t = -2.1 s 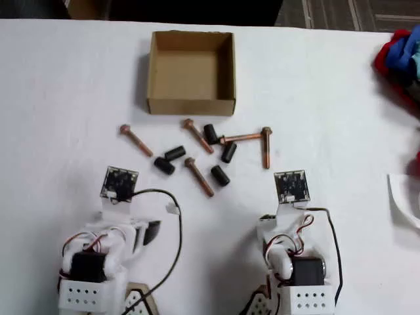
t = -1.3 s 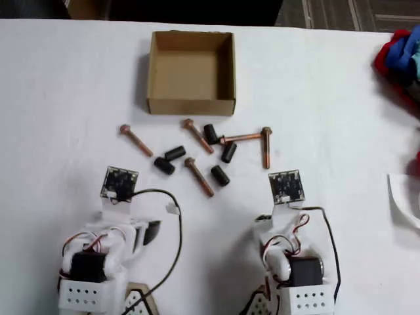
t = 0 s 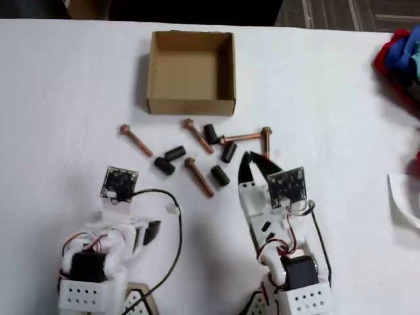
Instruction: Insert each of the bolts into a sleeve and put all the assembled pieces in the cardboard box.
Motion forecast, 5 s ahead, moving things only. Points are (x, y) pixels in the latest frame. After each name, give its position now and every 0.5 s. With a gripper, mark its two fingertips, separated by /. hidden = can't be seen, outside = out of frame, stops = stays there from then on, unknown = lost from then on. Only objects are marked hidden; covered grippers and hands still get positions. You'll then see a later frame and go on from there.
left gripper: (113, 220)/(159, 222) (113, 220)/(159, 222) (113, 220)/(159, 222) (113, 220)/(159, 222) (113, 220)/(159, 222) (113, 220)/(159, 222) (113, 220)/(159, 222) (113, 220)/(159, 222) (113, 220)/(159, 222) (73, 213)/(121, 203) (23, 204)/(73, 179)
right gripper: (247, 152)/(251, 152) (248, 150)/(252, 151) (254, 135)/(262, 135) (242, 139)/(255, 136) (220, 160)/(240, 152) (213, 178)/(232, 169) (215, 179)/(227, 172) (226, 175)/(236, 170) (243, 170)/(253, 164) (253, 175)/(263, 169) (261, 182)/(271, 176)

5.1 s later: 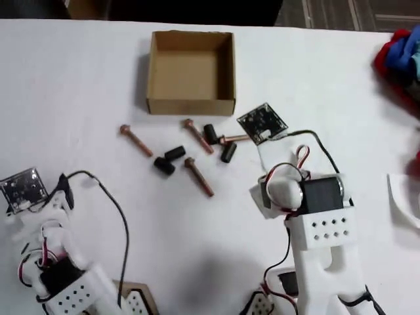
black sleeve: hidden (265, 179) (265, 179) (265, 176) (264, 175) (264, 176) (264, 175) (263, 174) (263, 174) (262, 167) (261, 160)
copper bolt: (136, 140) (136, 140) (136, 140) (136, 140) (137, 140) (135, 140) (130, 140) (129, 143) (130, 142) (126, 142) (122, 142)
left gripper: (13, 202)/(63, 174) (54, 169)/(104, 157) (87, 138)/(130, 137) (104, 134)/(140, 133) (117, 137)/(143, 134) (124, 137)/(139, 136) (124, 136)/(137, 138) (121, 137)/(140, 140) (125, 136)/(140, 138) (122, 133)/(135, 135) (119, 130)/(131, 133)
right gripper: (262, 184)/(273, 177) (261, 181)/(271, 175) (261, 181)/(271, 175) (260, 179)/(271, 173) (260, 179)/(270, 172) (259, 179)/(270, 173) (259, 178)/(270, 172) (259, 178)/(269, 171) (259, 178)/(269, 171) (255, 169)/(268, 164) (252, 160)/(267, 156)

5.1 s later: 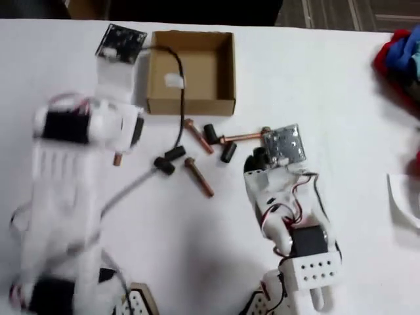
black sleeve: (261, 158) (238, 137) (221, 111) (211, 117) (211, 114) (202, 118) (202, 119) (203, 119) (206, 117) (211, 112) (216, 108)
copper bolt: (121, 142) (149, 107) (184, 79) (201, 80) (191, 76) (194, 80) (194, 84) (194, 87) (196, 89) (202, 89) (209, 88)
left gripper: (118, 129)/(130, 132) (139, 93)/(153, 96) (169, 61)/(186, 64) (190, 58)/(206, 63) (176, 57)/(192, 60) (182, 60)/(198, 63) (180, 64)/(196, 67) (180, 68)/(196, 71) (183, 72)/(199, 75) (189, 73)/(204, 77) (196, 74)/(211, 77)
right gripper: (251, 158)/(267, 155) (230, 136)/(246, 133) (212, 109)/(229, 108) (203, 118)/(219, 114) (203, 115)/(218, 109) (195, 120)/(209, 114) (195, 121)/(209, 114) (195, 121)/(210, 114) (198, 118)/(213, 112) (203, 112)/(219, 107) (207, 107)/(223, 103)

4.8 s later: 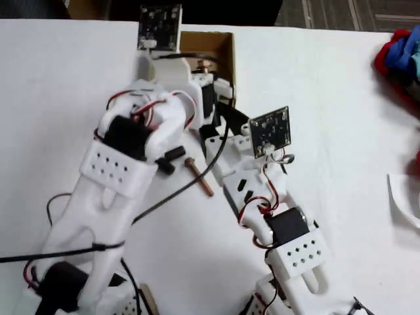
black sleeve: (216, 108) (216, 107) (217, 106) (218, 106) (237, 87) (225, 57) hidden hidden hidden hidden hidden
copper bolt: (210, 87) (208, 88) (213, 95) (217, 102) (238, 85) (225, 56) (215, 53) (213, 68) (216, 75) (219, 78) (221, 79)
left gripper: (198, 73)/(211, 77) (195, 75)/(209, 78) (176, 67)/(199, 73) (157, 60)/(188, 68) (94, 75)/(133, 76) (58, 133)/(95, 130) (58, 156)/(95, 152) (59, 158)/(96, 153) (59, 158)/(96, 154) (58, 156)/(95, 152) (57, 154)/(94, 149)
right gripper: (207, 108)/(223, 104) (207, 106)/(223, 102) (209, 105)/(225, 102) (210, 104)/(226, 101) (229, 84)/(246, 82) (219, 58)/(233, 54) (210, 57)/(223, 54) (208, 72)/(220, 69) (212, 79)/(225, 76) (222, 79)/(237, 76) (233, 77)/(252, 75)

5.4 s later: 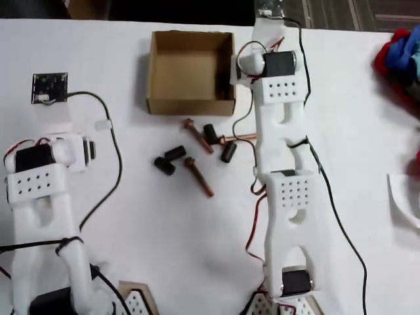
black sleeve: (164, 165) (164, 165) hidden (164, 165) (164, 165) (164, 166) (165, 162) hidden hidden (262, 131) (263, 131)
copper bolt: (199, 177) (199, 177) hidden (199, 177) (199, 177) (199, 177) (199, 177) (199, 177) (199, 177) (202, 175) (209, 172)
left gripper: (56, 152)/(94, 147) (50, 158)/(87, 151) outside outside outside outside outside (50, 186)/(83, 178) (133, 160)/(162, 167) (172, 163)/(195, 172) (184, 159)/(205, 166)
right gripper: (241, 76)/(264, 75) (200, 120)/(221, 112) (158, 164)/(177, 151) (154, 167)/(171, 154) (156, 168)/(171, 156) (158, 168)/(169, 159) (161, 165)/(170, 158) (197, 128)/(208, 122) (241, 128)/(253, 124) (256, 135)/(269, 131) (257, 135)/(270, 131)

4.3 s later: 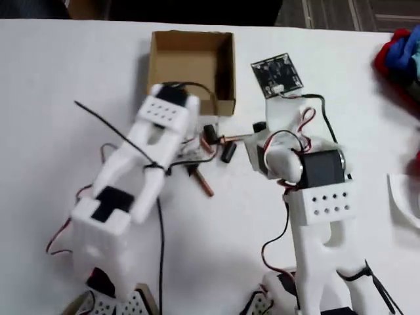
black sleeve: (262, 131) (263, 131) (263, 131) (263, 131) (268, 131) (275, 129) stops
copper bolt: (199, 177) (206, 174) (212, 171) (212, 171) (192, 177) (157, 186) (152, 185) (153, 182) (154, 182) (153, 180) (153, 177)
left gripper: (167, 165)/(191, 175) (179, 161)/(201, 169) (191, 158)/(210, 165) (201, 163)/(216, 166) (185, 172)/(196, 172) (154, 179)/(164, 183) (150, 178)/(161, 183) (150, 174)/(163, 179) (150, 173)/(165, 179) (151, 171)/(165, 176) (151, 166)/(163, 169)
right gripper: (256, 135)/(269, 131) (257, 135)/(270, 131) (257, 135)/(270, 131) (257, 135)/(270, 131) (261, 134)/(275, 130) (268, 132)/(282, 128) stops

